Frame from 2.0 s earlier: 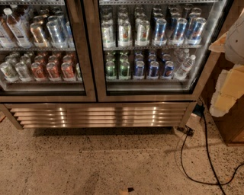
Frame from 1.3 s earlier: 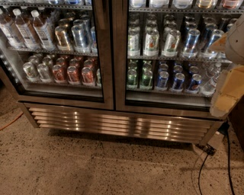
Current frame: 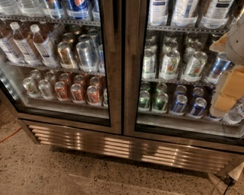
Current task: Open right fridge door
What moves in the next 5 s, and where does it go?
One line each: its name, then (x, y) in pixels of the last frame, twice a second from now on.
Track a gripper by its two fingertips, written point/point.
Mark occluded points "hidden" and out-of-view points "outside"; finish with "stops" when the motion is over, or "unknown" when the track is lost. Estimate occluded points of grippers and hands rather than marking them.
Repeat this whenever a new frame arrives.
yellow two-finger gripper: (210, 48)/(212, 115) (200, 56)/(209, 121) (189, 64)/(205, 127) (168, 73)/(200, 133) (167, 74)/(197, 134) (168, 77)/(197, 139) (167, 84)/(200, 148) (167, 90)/(202, 157) (162, 91)/(197, 156) (164, 91)/(196, 155) (170, 92)/(192, 153)

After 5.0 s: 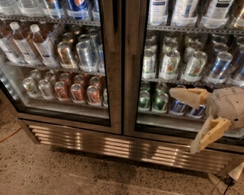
steel-framed glass fridge door: (185, 72) (185, 72) (185, 72) (185, 72) (185, 72) (185, 73) (185, 77) (186, 81) stops
yellow two-finger gripper: (170, 92)/(192, 153) (172, 91)/(191, 151) (174, 91)/(191, 149) (174, 87)/(193, 146) (179, 68)/(202, 140) (184, 54)/(210, 136) (184, 54)/(209, 136) (184, 54)/(209, 135) (183, 49)/(206, 125) (180, 43)/(200, 113) (172, 42)/(191, 107)

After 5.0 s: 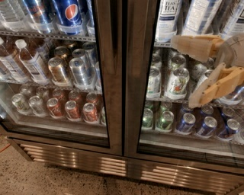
steel-framed glass fridge door: (186, 82) (183, 82) (176, 80) (176, 80) (176, 80) (182, 84) (200, 95) (198, 94) (192, 91) (183, 85) (166, 73)
yellow two-finger gripper: (172, 42)/(191, 107) (156, 45)/(171, 110) (154, 47)/(170, 110) (153, 44)/(169, 108) (152, 53)/(169, 123) (154, 59)/(169, 137) (161, 54)/(169, 136) (158, 59)/(165, 128) (152, 74)/(155, 104) (147, 83)/(147, 87) (146, 80)/(145, 84)

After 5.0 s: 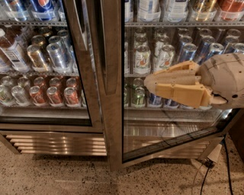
steel-framed glass fridge door: (166, 73) (147, 70) (141, 70) (142, 70) (142, 70) (142, 70) (132, 70) (115, 69) (86, 75) (71, 81) (87, 81)
yellow two-finger gripper: (146, 80)/(145, 84) (146, 81)/(146, 85) (146, 92)/(146, 96) (145, 108)/(145, 112) (144, 123)/(144, 128) (140, 135)/(140, 140) (138, 143)/(138, 148) (137, 148)/(138, 153) stops

